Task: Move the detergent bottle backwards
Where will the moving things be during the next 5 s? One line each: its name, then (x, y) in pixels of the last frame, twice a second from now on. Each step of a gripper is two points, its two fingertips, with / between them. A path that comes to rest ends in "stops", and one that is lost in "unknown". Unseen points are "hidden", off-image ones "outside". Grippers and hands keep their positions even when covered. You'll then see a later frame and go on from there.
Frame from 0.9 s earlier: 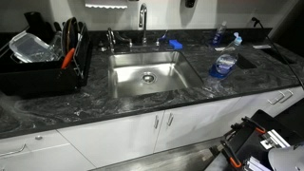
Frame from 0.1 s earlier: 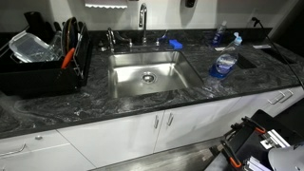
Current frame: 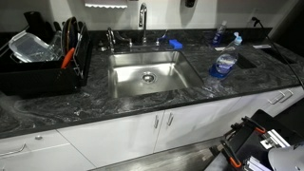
black robot gripper: outside (284, 50)/(279, 44) (276, 49)/(271, 42) (270, 47)/(264, 40) (263, 47)/(257, 40) (255, 47)/(249, 40) (248, 47)/(242, 40) (243, 49)/(237, 42) (238, 51)/(232, 43) (236, 51)/(231, 44) (234, 50)/(230, 44)

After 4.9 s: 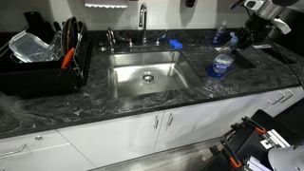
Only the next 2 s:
blue dish detergent bottle: (222, 60) (224, 55) (221, 50) (218, 45) (218, 45)
black robot gripper: (234, 51)/(230, 45) (235, 47)/(231, 43) (229, 43)/(226, 39) (225, 39)/(222, 35) (225, 38)/(221, 34)

